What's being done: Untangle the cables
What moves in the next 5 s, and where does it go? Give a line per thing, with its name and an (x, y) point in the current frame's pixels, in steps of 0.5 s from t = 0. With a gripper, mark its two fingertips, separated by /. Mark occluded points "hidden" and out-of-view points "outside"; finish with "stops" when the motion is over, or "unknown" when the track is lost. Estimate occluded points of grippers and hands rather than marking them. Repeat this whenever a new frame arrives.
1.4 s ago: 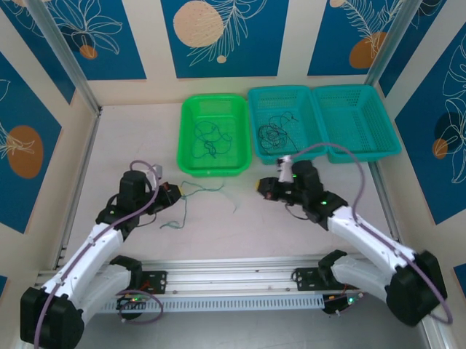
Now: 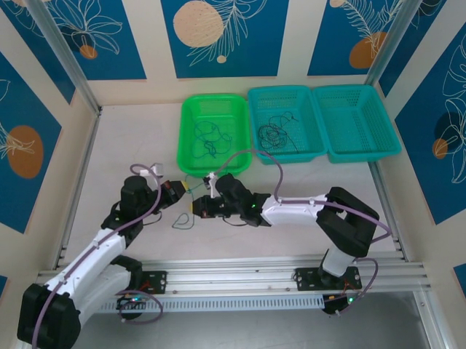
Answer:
thin green cable: (186, 217) (203, 214) (220, 209) (238, 201) (256, 194) hidden hidden (350, 124) stops
thin green cable: (200, 183) (212, 187) (222, 190) (231, 193) (240, 196) (236, 191) (232, 185) (230, 186) (238, 193) (249, 198) (250, 199)
robot's left gripper: (187, 185)/(187, 185) (183, 190)/(185, 188) (196, 187)/(205, 187) (214, 191)/(224, 212) (219, 189)/(228, 201) (226, 186)/(226, 186) (208, 180)/(208, 180) (206, 183)/(206, 183) (213, 187)/(213, 187) (228, 188)/(228, 188) (231, 183)/(231, 183)
robot's right gripper: (192, 207)/(192, 207) (220, 200)/(221, 200) (223, 203)/(223, 203) (226, 196)/(226, 196) (262, 183)/(263, 183) (301, 179)/(302, 180) (356, 127)/(356, 127) (356, 93)/(363, 106) (311, 124)/(320, 133) (252, 188)/(258, 183) (239, 199)/(243, 195)

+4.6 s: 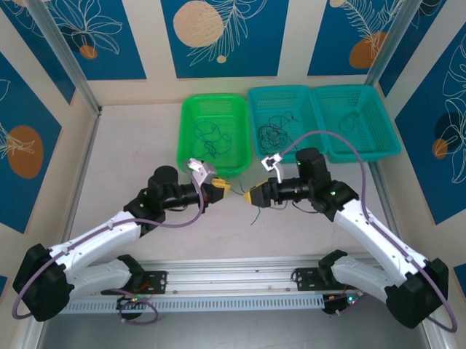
thin green cable: (251, 199) (250, 198) (252, 200) (258, 202) (310, 151) (342, 131) (348, 133) stops
robot's left gripper: (230, 187)/(230, 187) (231, 183)/(231, 183) (232, 182)/(232, 182) (228, 175)/(234, 188) (213, 172)/(225, 186) (192, 169)/(212, 181) (165, 167)/(189, 175) (128, 177)/(154, 177) (132, 178)/(158, 179) (136, 170)/(161, 171) (140, 167)/(165, 169)
robot's right gripper: (245, 196)/(251, 190) (239, 198)/(245, 193) (240, 199)/(245, 193) (244, 188)/(244, 188) (303, 128)/(303, 129) (349, 102)/(350, 102) (337, 108)/(349, 114) (316, 158)/(332, 162) (301, 165)/(323, 167) (297, 163)/(321, 164) (296, 163)/(320, 164)

